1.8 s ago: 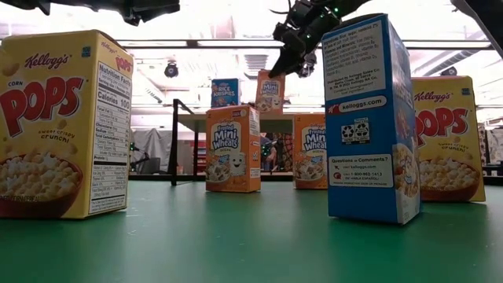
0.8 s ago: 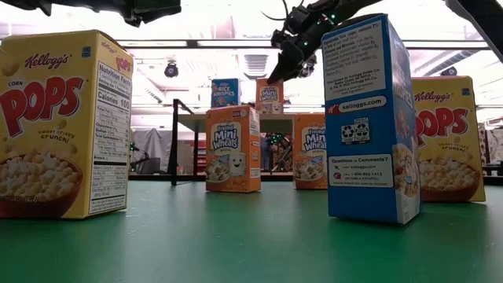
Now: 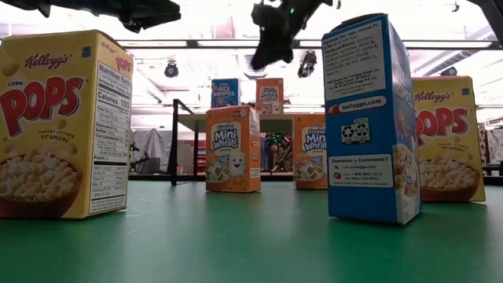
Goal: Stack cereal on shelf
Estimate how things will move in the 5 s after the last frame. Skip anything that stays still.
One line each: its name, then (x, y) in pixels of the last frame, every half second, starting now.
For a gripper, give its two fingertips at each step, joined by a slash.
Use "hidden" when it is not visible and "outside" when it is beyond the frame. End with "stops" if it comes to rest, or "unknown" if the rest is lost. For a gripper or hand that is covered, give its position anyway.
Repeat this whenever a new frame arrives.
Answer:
robot's right gripper: (253, 71)/(255, 74) (258, 114)/(258, 114) (261, 115)/(261, 115) (257, 111)/(257, 111) (258, 110)/(258, 110) (266, 114)/(266, 114) (273, 116)/(273, 116) (269, 115)/(269, 115) (263, 102)/(263, 102) (232, 85)/(232, 85) (217, 85)/(217, 85)

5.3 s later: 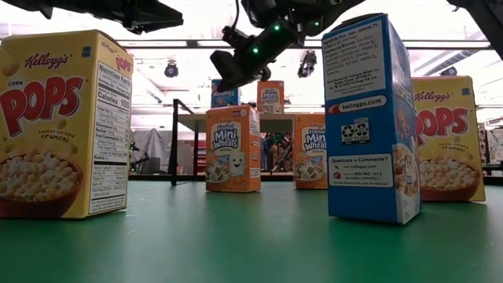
robot's left gripper: (183, 22)/(182, 18) (183, 22)/(182, 17) (183, 22)/(182, 18) (183, 22)/(182, 18) (183, 22)/(182, 18) (186, 27)/(185, 19) (215, 35)/(218, 29) (226, 80)/(228, 80) (231, 106)/(231, 106) (234, 111)/(234, 111) (229, 112)/(229, 112)
robot's right gripper: (219, 90)/(219, 90) (217, 107)/(217, 107) (220, 115)/(220, 115) (224, 119)/(224, 119) (222, 115)/(222, 115) (235, 86)/(235, 86) (253, 62)/(253, 62) (277, 53)/(277, 53) (285, 69)/(285, 69) stops

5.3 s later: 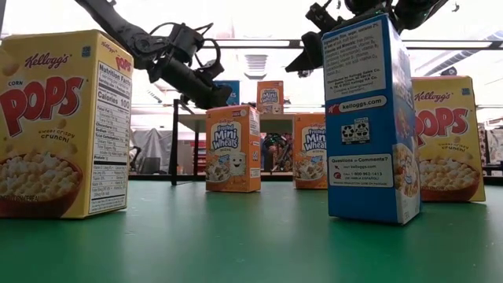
robot's left gripper: (229, 112)/(229, 112) (228, 86)/(228, 86) (217, 52)/(217, 52) (205, 59)/(205, 59) (203, 67)/(203, 67) (202, 70)/(202, 70) stops
robot's right gripper: (285, 70)/(285, 70) (287, 76)/(287, 76) (286, 77)/(286, 77) (285, 94)/(285, 94) (274, 102)/(274, 102) (276, 109)/(276, 109) (264, 118)/(264, 118) (262, 117)/(262, 117) (262, 114)/(262, 114) (261, 95)/(261, 95) (282, 64)/(282, 64)

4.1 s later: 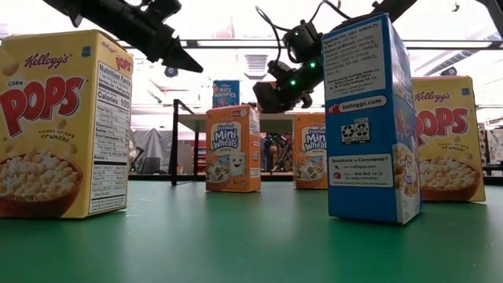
yellow Corn Pops box: (440, 139) (440, 139) (440, 139) (440, 139) (440, 139) (440, 139) (438, 132) (427, 97) (416, 61) (388, 56) (349, 71)
robot's left gripper: (201, 70)/(201, 70) (201, 71)/(201, 71) (201, 71)/(201, 71) (200, 73)/(200, 73) (196, 80)/(196, 80) (195, 83)/(195, 83) (195, 83)/(195, 83) (194, 84)/(194, 84) (196, 84)/(196, 84) (197, 81)/(197, 81) (196, 62)/(196, 62)
robot's right gripper: (262, 114)/(262, 114) (262, 87)/(262, 87) (286, 55)/(287, 56) (364, 56)/(364, 58) (409, 57)/(395, 70) (440, 64)/(417, 82) (445, 98)/(426, 106) (438, 93)/(426, 99) (434, 38)/(423, 50) outside/(356, 7) (321, 27)/(323, 31)

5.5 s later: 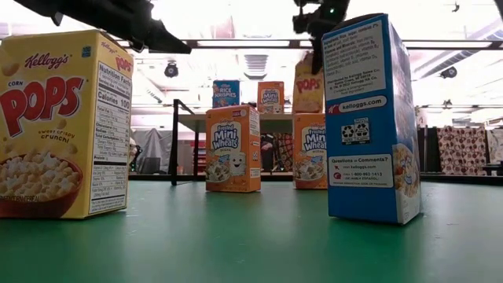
yellow Corn Pops box: (310, 86) (303, 93) (303, 95) (303, 95) (303, 95) (304, 96) (305, 97) (307, 97) stops
robot's right gripper: (312, 75)/(313, 76) (303, 84)/(306, 85) (298, 65)/(302, 67) (294, 74)/(295, 74) (296, 100)/(296, 100) (305, 109)/(305, 109) (297, 110)/(297, 110) (297, 106)/(297, 106) (299, 108)/(299, 107) (306, 114)/(307, 114) (309, 114)/(309, 114)

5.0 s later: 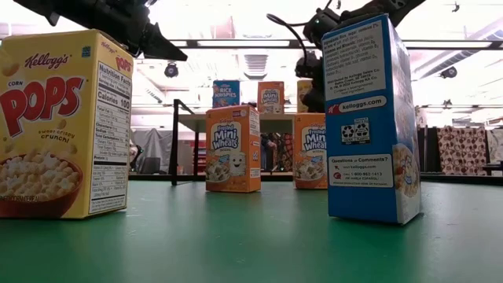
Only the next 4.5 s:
robot's left gripper: (186, 59)/(186, 59) (186, 59)/(186, 59) (186, 59)/(186, 59) (188, 49)/(188, 49) (86, 90)/(86, 90) (61, 93)/(65, 93) (58, 105)/(75, 105) (66, 124)/(85, 125) (69, 125)/(81, 126) (88, 105)/(95, 103)
robot's right gripper: (309, 114)/(309, 114) (309, 114)/(309, 114) (296, 78)/(296, 78) (286, 33)/(286, 33) (284, 31)/(284, 31) (283, 24)/(283, 24) (295, 28)/(295, 28) (296, 26)/(296, 26) (297, 28)/(297, 28) (299, 32)/(299, 32)

